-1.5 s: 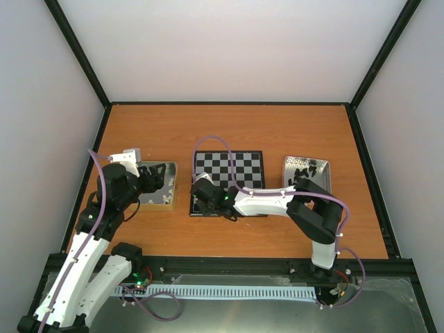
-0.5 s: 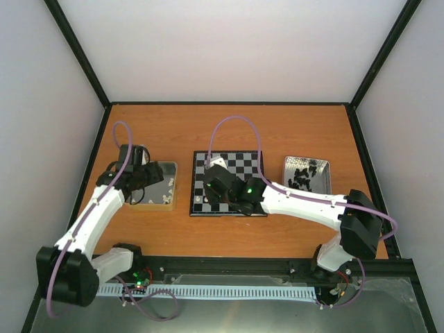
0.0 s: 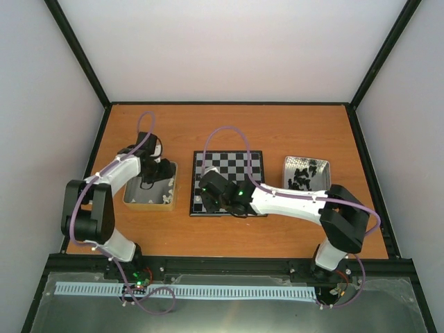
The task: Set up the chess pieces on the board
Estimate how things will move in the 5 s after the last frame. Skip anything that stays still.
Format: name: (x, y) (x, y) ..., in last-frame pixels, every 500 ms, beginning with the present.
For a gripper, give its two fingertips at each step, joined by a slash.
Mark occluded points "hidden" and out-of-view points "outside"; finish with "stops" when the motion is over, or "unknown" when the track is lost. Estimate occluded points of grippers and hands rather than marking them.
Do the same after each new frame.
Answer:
left gripper: (172, 169)/(171, 177) (171, 171)/(170, 179) (171, 173)/(168, 181) (169, 174)/(166, 180) (172, 172)/(170, 175) (186, 166)/(184, 170) (187, 171)/(185, 175) (188, 171)/(185, 179) (182, 170)/(179, 180) (174, 168)/(172, 181) (166, 167)/(164, 182)
right gripper: (203, 199)/(208, 210) (205, 198)/(209, 208) (206, 198)/(211, 207) (206, 193)/(211, 205) (198, 181)/(205, 197) (183, 175)/(191, 188) (184, 174)/(188, 182) (186, 175)/(188, 181) (202, 185)/(205, 188) (222, 197)/(226, 199) (243, 209)/(248, 210)

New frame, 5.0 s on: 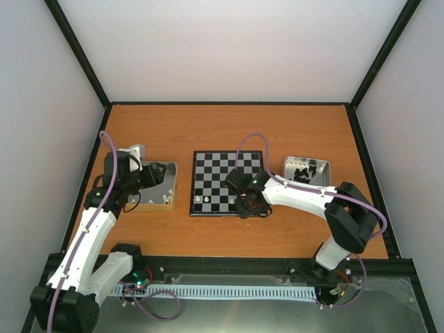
left gripper: (166, 166)/(163, 182) (165, 167)/(163, 182) (165, 168)/(164, 182) (165, 170)/(164, 182) (166, 176)/(165, 187) (168, 182)/(165, 191) (167, 183)/(165, 190) (167, 179)/(165, 185) (171, 182)/(169, 187) stops
right gripper: (245, 210)/(250, 211) (244, 209)/(251, 209) (242, 207)/(252, 208) (241, 206)/(253, 206) (238, 203)/(249, 204) (236, 200)/(245, 202) (234, 197)/(242, 200) stops

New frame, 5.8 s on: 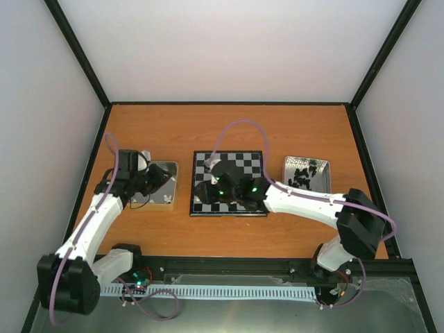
white chess piece: (173, 179) (178, 193) (183, 202) (187, 202) (187, 204) (187, 204) hidden hidden (202, 175) (207, 176) hidden
left gripper: (172, 175)/(170, 178) (177, 182)/(175, 187) (178, 188)/(175, 196) (172, 195)/(168, 202) (186, 198)/(182, 204) (188, 200)/(185, 205) (189, 199)/(187, 203) (193, 192)/(192, 195) (199, 179)/(199, 183) (206, 177)/(205, 181) (206, 178)/(205, 183)
right gripper: (194, 189)/(203, 202) (184, 187)/(193, 200) (180, 187)/(189, 202) (194, 197)/(200, 211) (222, 208)/(225, 218) (229, 210)/(232, 220) (229, 210)/(232, 220) (225, 199)/(230, 209) (218, 180)/(226, 192) (210, 177)/(215, 184) (204, 178)/(207, 182)

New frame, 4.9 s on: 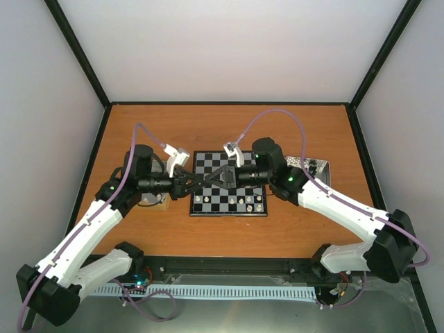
left gripper: (206, 178)/(205, 182) (203, 178)/(202, 189) (187, 173)/(181, 192) (184, 172)/(177, 192) (184, 172)/(178, 192) (184, 172)/(178, 192) (184, 172)/(178, 192) (182, 174)/(174, 193) (177, 179)/(166, 194) (172, 183)/(158, 196) (167, 187)/(150, 197)
right gripper: (204, 178)/(207, 182) (206, 179)/(207, 182) (229, 205)/(232, 207) (233, 214)/(237, 217) (231, 215)/(235, 217) (231, 214)/(236, 217) (232, 214)/(238, 217) (235, 212)/(241, 215) (237, 208)/(244, 212) (240, 205)/(246, 209) (243, 201)/(249, 206)

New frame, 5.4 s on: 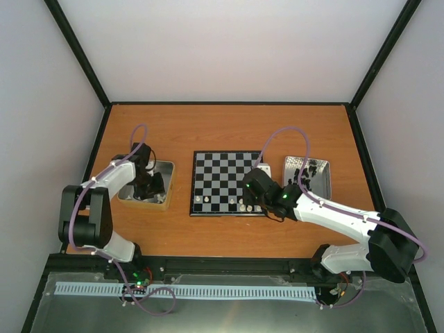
white chess piece: (159, 197) (159, 197) (159, 197) hidden hidden hidden hidden hidden hidden (196, 206) (196, 206)
left gripper: (163, 191)/(144, 198) (163, 183)/(146, 190) (163, 185)/(148, 190) (163, 193)/(154, 197) (163, 189)/(157, 192) (162, 178)/(159, 181) (181, 191)/(178, 194) (200, 205)/(195, 208) (200, 205)/(195, 207) (201, 198)/(193, 201) (179, 185)/(169, 189)
right gripper: (245, 198)/(251, 204) (246, 199)/(252, 205) (246, 200)/(253, 205) (246, 200)/(253, 205) (246, 199)/(252, 205) (246, 199)/(252, 204) (250, 200)/(256, 205) (255, 201)/(261, 207) stops

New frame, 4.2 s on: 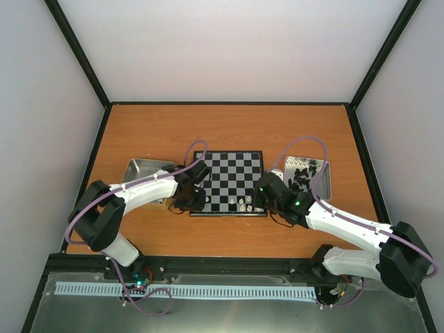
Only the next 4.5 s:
gold metal tin: (147, 184) (147, 184) (147, 184) (147, 186) (146, 187) (146, 187) (154, 183) (161, 180) (163, 176) (167, 176)
left gripper: (201, 205)/(194, 207) (201, 192)/(193, 196) (164, 181)/(153, 185) (162, 190)/(144, 198) (161, 188)/(136, 200) (158, 194)/(132, 210) (153, 197)/(136, 208) (151, 192)/(142, 197) (150, 181)/(144, 185) (151, 177)/(146, 181)
right gripper: (255, 201)/(261, 207) (255, 201)/(261, 207) (256, 200)/(262, 205) (264, 196)/(270, 200) (265, 192)/(272, 196) (262, 189)/(269, 193) stops

